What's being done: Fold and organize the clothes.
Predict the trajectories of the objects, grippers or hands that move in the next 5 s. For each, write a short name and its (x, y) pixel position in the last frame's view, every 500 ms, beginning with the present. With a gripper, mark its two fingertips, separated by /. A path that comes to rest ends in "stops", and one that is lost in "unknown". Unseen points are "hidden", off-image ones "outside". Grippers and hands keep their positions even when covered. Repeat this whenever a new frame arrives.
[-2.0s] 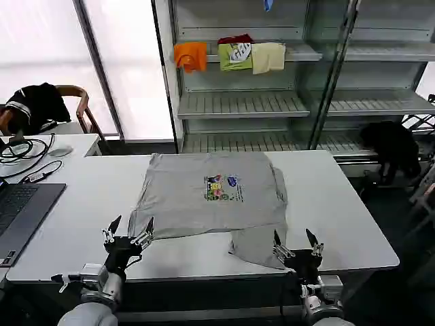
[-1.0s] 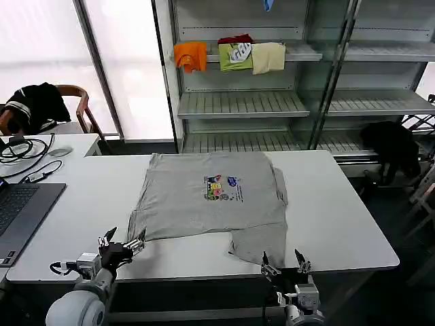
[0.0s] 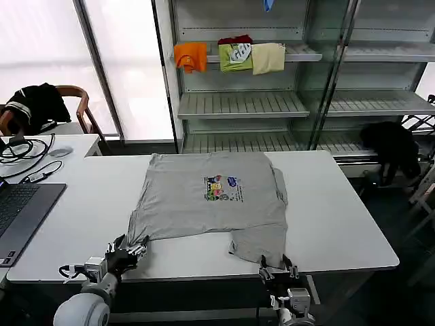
gray printed T-shirt: (213, 200) (213, 200) (212, 200) (212, 199) (211, 193) (212, 188) (212, 184) stops
robot's left gripper: (138, 238)/(139, 238) (142, 240)/(142, 241) (140, 232)/(140, 232) (141, 221)/(141, 221) (141, 205)/(141, 205) (142, 189)/(142, 189) (143, 183)/(144, 183) (134, 183)/(155, 183) (132, 185)/(153, 186) (129, 181)/(151, 182) (126, 192)/(149, 193)
robot's right gripper: (271, 258)/(271, 258) (271, 259)/(271, 259) (270, 247)/(270, 247) (275, 224)/(275, 224) (272, 194)/(272, 194) (267, 170)/(267, 170) (260, 163)/(260, 163) (245, 164)/(265, 163) (244, 162)/(264, 164) (253, 159)/(274, 162) (268, 176)/(290, 176)

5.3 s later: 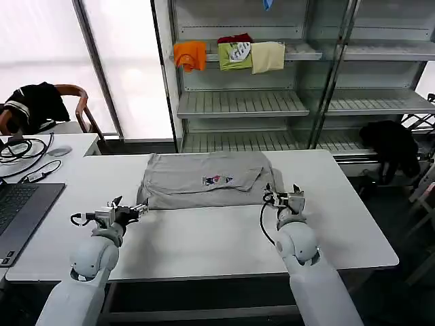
gray printed T-shirt: (211, 181) (211, 181) (211, 181) (212, 182) (212, 183) (213, 185) (216, 195) (220, 210) (220, 219) (221, 226) (221, 227)
robot's left gripper: (125, 197)/(147, 198) (125, 200)/(147, 201) (127, 202)/(149, 203) (140, 206)/(140, 206) (141, 208)/(141, 208) (137, 209)/(137, 210) (134, 218)/(134, 218) (138, 237)/(139, 237) (136, 253)/(137, 253) (129, 257)/(156, 258) (115, 238)/(144, 239)
robot's right gripper: (270, 183)/(292, 183) (267, 189)/(289, 188) (265, 195)/(286, 194) (275, 200)/(275, 200) (276, 204)/(276, 204) (282, 208)/(282, 208) (288, 213)/(288, 213) (292, 231)/(292, 231) (297, 241)/(297, 241) (287, 243)/(314, 244) (306, 221)/(335, 224)

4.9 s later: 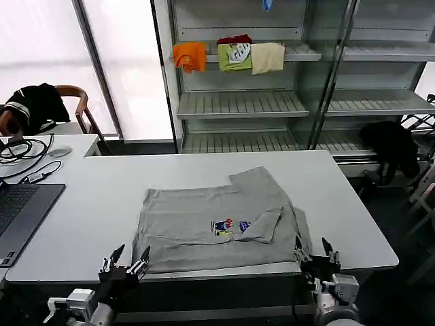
robot's left gripper: (120, 243)/(149, 244) (107, 217)/(135, 219) (120, 186)/(145, 190) (138, 174)/(160, 178) (145, 180)/(165, 183) (145, 186)/(165, 189) (144, 189)/(163, 191) (155, 194)/(156, 194) (159, 194)/(160, 194) (155, 185)/(156, 185) (151, 185)/(152, 185)
robot's right gripper: (302, 226)/(331, 229) (308, 195)/(337, 197) (295, 157)/(320, 157) (272, 139)/(294, 137) (264, 151)/(283, 148) (256, 162)/(274, 159) (253, 169)/(271, 165) (263, 172)/(263, 172) (268, 175)/(268, 175) (266, 162)/(266, 162) (269, 155)/(269, 155)

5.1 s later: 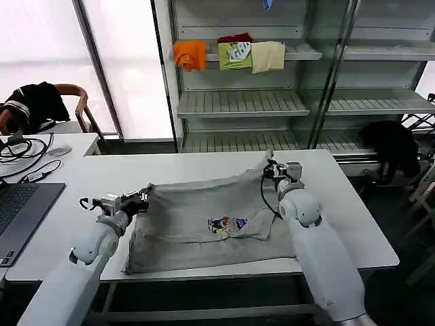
gray printed T-shirt: (218, 223) (217, 229) (217, 236) (217, 239) (217, 240) (217, 240) (217, 240) (217, 240) (217, 240) (217, 240) (211, 240)
robot's left gripper: (150, 187)/(151, 187) (148, 203)/(149, 203) (151, 219)/(152, 219) (145, 226)/(154, 228) (136, 220)/(158, 226) (129, 214)/(152, 217) (128, 220)/(151, 220) (130, 223)/(153, 222) (131, 229)/(152, 228) (142, 231)/(142, 230) (136, 229)/(136, 229)
robot's right gripper: (270, 156)/(270, 156) (278, 172)/(278, 172) (287, 204)/(287, 204) (287, 225)/(287, 225) (277, 226)/(301, 224) (281, 205)/(307, 203) (278, 200)/(305, 198) stops

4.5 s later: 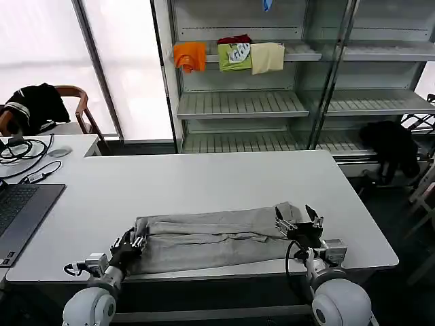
gray printed T-shirt: (217, 240) (211, 240) (176, 238) (141, 237) (117, 235) (139, 235) (146, 234) (148, 234) (150, 234) stops
robot's left gripper: (142, 231)/(142, 230) (136, 229)/(136, 229) (76, 220)/(76, 220) (23, 205)/(24, 205) (71, 200)/(71, 200) (124, 206)/(125, 206) (157, 207)/(157, 207) (177, 208)/(177, 208) (177, 203)/(200, 210) (188, 201)/(211, 205) (138, 201)/(162, 200)
robot's right gripper: (277, 203)/(303, 201) (277, 202)/(303, 200) (276, 201)/(302, 199) (280, 201)/(306, 199) (285, 204)/(312, 202) (289, 209)/(316, 208) (287, 212)/(315, 211) (284, 217)/(312, 217) (283, 220)/(310, 219) (279, 218)/(306, 216) (271, 213)/(296, 210)

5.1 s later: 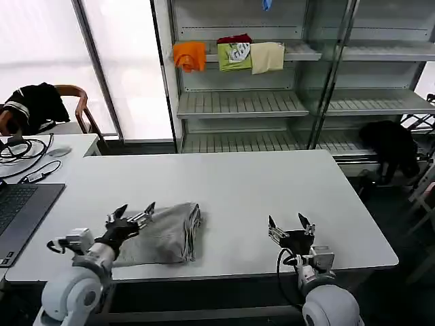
gray printed T-shirt: (154, 236) (154, 236) (154, 236) (154, 236) (155, 235) (151, 234) (116, 228) (105, 221) (101, 214) (137, 215) (179, 213)
robot's left gripper: (128, 204)/(151, 202) (107, 216)/(131, 212) (111, 226)/(133, 222) (121, 229)/(130, 227) (127, 229)/(128, 229) (122, 223)/(123, 223) (87, 211)/(88, 211) (40, 179)/(40, 179) (93, 186)/(94, 186) (167, 202)/(168, 202) (207, 198)/(228, 203)
robot's right gripper: (269, 211)/(295, 209) (269, 206)/(294, 203) (270, 206)/(295, 204) (270, 207)/(295, 204) (270, 207)/(295, 205) (271, 207)/(296, 205) (271, 206)/(297, 204) (271, 207)/(296, 204) (275, 210)/(301, 208) (281, 218)/(306, 217) (283, 219)/(309, 218)

